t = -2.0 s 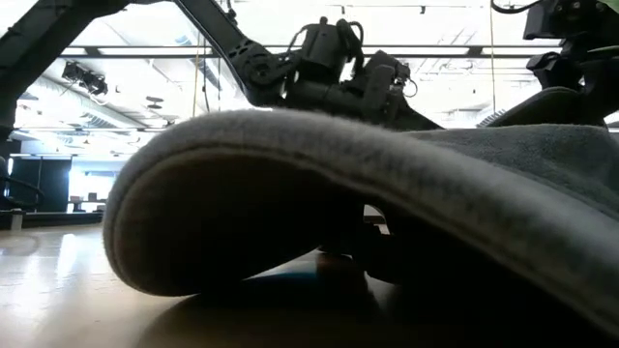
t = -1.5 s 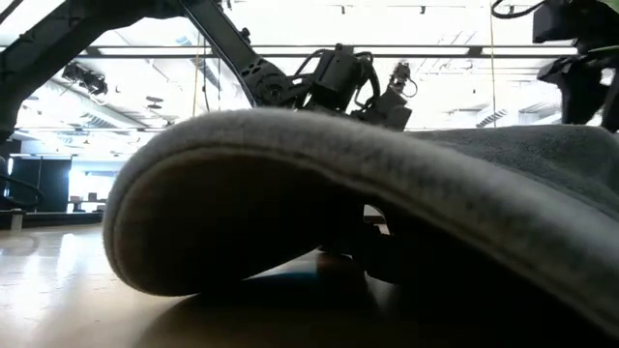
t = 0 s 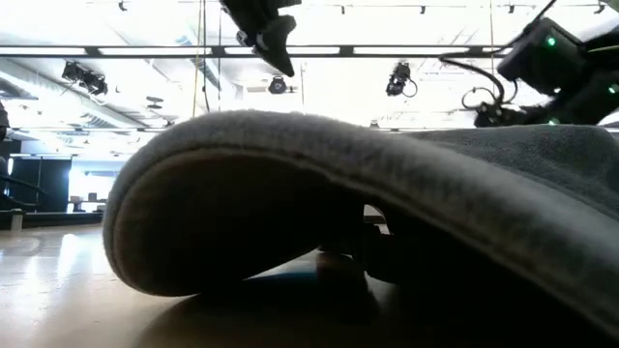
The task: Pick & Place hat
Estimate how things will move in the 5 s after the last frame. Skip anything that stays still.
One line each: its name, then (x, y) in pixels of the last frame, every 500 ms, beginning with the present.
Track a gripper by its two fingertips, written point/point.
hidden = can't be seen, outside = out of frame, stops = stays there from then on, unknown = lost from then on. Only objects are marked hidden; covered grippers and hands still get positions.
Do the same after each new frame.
gray visor hat: (397, 217) (397, 217) (397, 217) (397, 217) (397, 217) (397, 217) (397, 217) (397, 217) (397, 217) (400, 217) (406, 205)
robot's left gripper: (291, 74)/(291, 74) (284, 79)/(284, 79) (217, 66)/(217, 66) (248, 80)/(248, 79) (250, 78)/(250, 78) (248, 72)/(247, 71) stops
robot's right gripper: (475, 211)/(475, 211) (453, 168)/(453, 168) (426, 97)/(426, 97) (401, 71)/(401, 71) (424, 98)/(424, 98) (401, 71)/(401, 72) (404, 76)/(404, 76) (392, 60)/(391, 62) (383, 117)/(365, 135) (372, 233)/(352, 243) (369, 229)/(367, 230)

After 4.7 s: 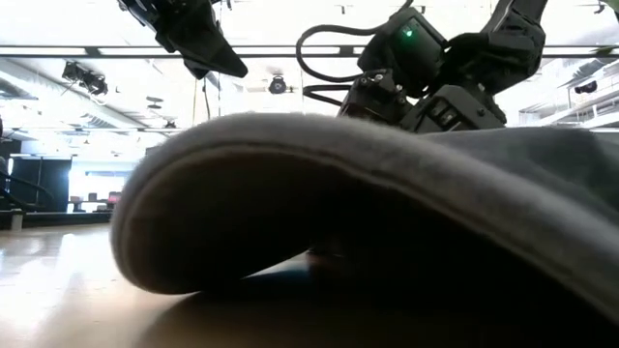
gray visor hat: (402, 217) (409, 197) (398, 187) (383, 186) (375, 178) (368, 166) (326, 167) (259, 177) (257, 178) stops
robot's left gripper: (246, 73)/(246, 72) (261, 49)/(261, 48) (293, 64)/(284, 58) (344, 112)/(329, 125) (334, 152)/(319, 164) (328, 160)/(327, 160) (296, 70)/(296, 70) (265, 159)/(265, 160) (266, 188)/(267, 189) (242, 110)/(244, 109) (209, 20)/(209, 16)
robot's right gripper: (363, 244)/(348, 251) (371, 170)/(371, 170) (348, 122)/(348, 122) (340, 114)/(340, 114) (335, 108)/(335, 108) (341, 114)/(338, 117) (374, 68)/(372, 73) (393, 42)/(392, 47) (382, 72)/(381, 75) (378, 77)/(377, 80) (389, 88)/(388, 91)

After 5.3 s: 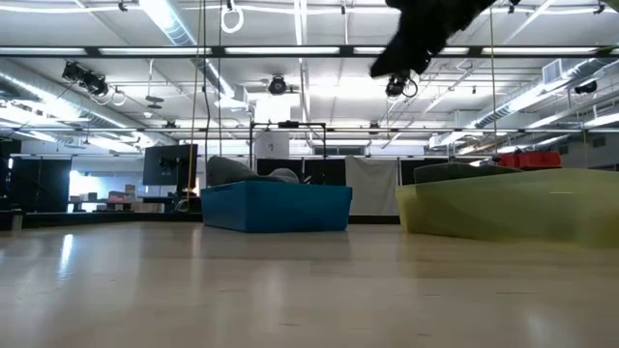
dark green visor hat: hidden hidden hidden hidden hidden (53, 159) (189, 169) (271, 147) (351, 118) (431, 87) (511, 56)
robot's left gripper: (141, 0)/outside outside outside outside outside (77, 147)/(79, 147) (208, 132)/(212, 132) (287, 109)/(290, 108) (300, 98)/(303, 97) (283, 111)/(292, 111) (282, 112)/(292, 113)
robot's right gripper: (373, 72)/(373, 76) (345, 30)/(347, 36) (348, 37)/(349, 42) (349, 40)/(351, 45) (349, 41)/(351, 45) (354, 43)/(354, 48) (330, 84)/(330, 89) (312, 117)/(321, 133) (322, 139)/(323, 141) (350, 116)/(351, 117) (473, 5)/(472, 6)

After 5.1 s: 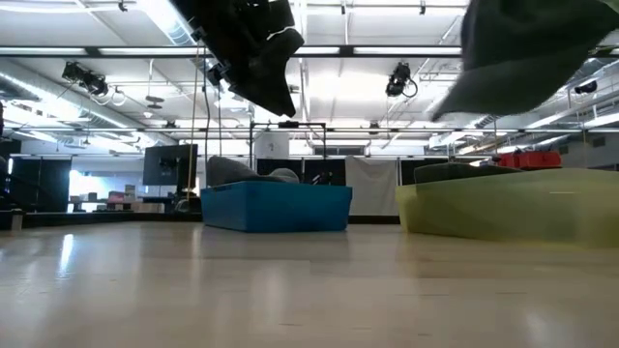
dark green visor hat: (527, 50) (520, 86) (513, 122) (504, 137) (500, 134) (502, 143) (495, 144) (490, 143) (494, 139) (494, 144) (493, 147)
robot's left gripper: (282, 112)/(292, 113) (282, 112)/(292, 113) (281, 116)/(291, 117) (277, 120)/(286, 122) (276, 122)/(286, 123) (276, 121)/(286, 122) (276, 121)/(286, 122) (274, 122)/(284, 124) stops
robot's right gripper: (494, 2)/(493, 4) (548, 62)/(546, 64) (491, 100)/(489, 100) (500, 128)/(498, 128) (533, 101)/(530, 101) (505, 166)/(500, 164) (501, 183)/(492, 181) (476, 117)/(466, 117) (506, 108)/(496, 113) (518, 115)/(499, 120) (501, 74)/(483, 84)

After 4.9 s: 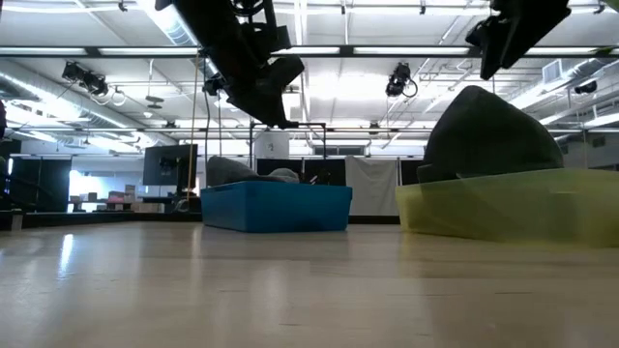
dark green visor hat: (493, 144) (492, 159) (492, 175) (498, 177) (511, 169) stops
yellow plastic bin: (520, 206) (520, 206) (520, 206) (526, 206) (539, 206) stops
robot's left gripper: (274, 124)/(284, 125) (271, 126)/(279, 129) (268, 130)/(276, 133) (265, 131)/(274, 134) (219, 98)/(227, 103) (166, 73)/(173, 74) (179, 67)/(180, 56) (175, 95)/(178, 88) (179, 101)/(182, 94) (180, 102)/(183, 95) (178, 115)/(180, 111)
robot's right gripper: (503, 69)/(485, 79) (488, 153)/(474, 152) (503, 211)/(489, 209) (522, 192)/(506, 192) (464, 69)/(455, 73) (470, 35)/(461, 45) (481, 50)/(471, 60) (484, 52)/(473, 63) (479, 85)/(469, 93) (473, 89)/(465, 96) (471, 104)/(465, 109)

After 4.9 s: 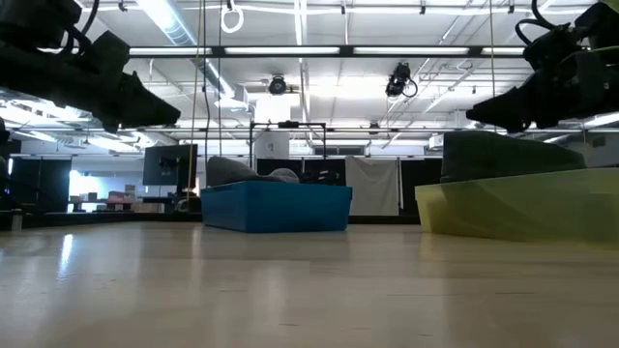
robot's left gripper: (176, 118)/(179, 113) (179, 84)/(181, 80) (169, 85)/(171, 81) (164, 73)/(165, 70) (169, 94)/(168, 90) stops
robot's right gripper: (472, 110)/(466, 116) (469, 76)/(463, 82) (469, 76)/(463, 82) (469, 73)/(463, 80) (470, 77)/(464, 84) (473, 95)/(465, 100) (476, 117)/(469, 122) (479, 127)/(472, 132) stops

